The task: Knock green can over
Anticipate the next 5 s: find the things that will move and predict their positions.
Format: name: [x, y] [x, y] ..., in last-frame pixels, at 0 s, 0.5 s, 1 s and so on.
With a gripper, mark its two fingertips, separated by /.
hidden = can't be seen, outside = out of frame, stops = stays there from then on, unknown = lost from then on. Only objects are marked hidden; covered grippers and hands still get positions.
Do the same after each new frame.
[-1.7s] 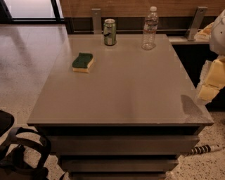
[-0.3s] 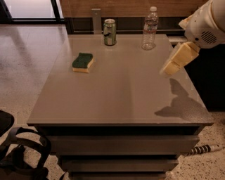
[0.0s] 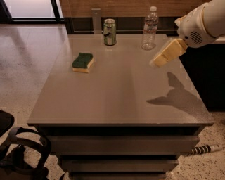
robot gripper: [152, 64]/[175, 22] [143, 51]/[173, 13] [140, 45]/[171, 9] [136, 43]/[165, 8] [125, 36]/[150, 5] [115, 35]/[138, 11] [105, 35]/[126, 17] [98, 35]/[119, 21] [100, 37]/[121, 22] [98, 37]/[119, 23] [97, 35]/[115, 24]

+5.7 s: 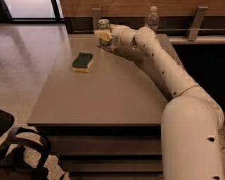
green can: [105, 33] [102, 34] [101, 34] [109, 29] [113, 28] [116, 31] [113, 37] [110, 43] [107, 46] [106, 47] [105, 48]
robot gripper: [95, 33]/[107, 26] [95, 33]/[104, 27] [95, 34]/[102, 27] [102, 31]/[109, 23] [107, 32]/[113, 24] [111, 35]/[115, 27] [109, 42]/[112, 33] [106, 49]/[109, 40] [104, 52]/[107, 43] [103, 53]/[106, 45] [102, 54]/[105, 46]

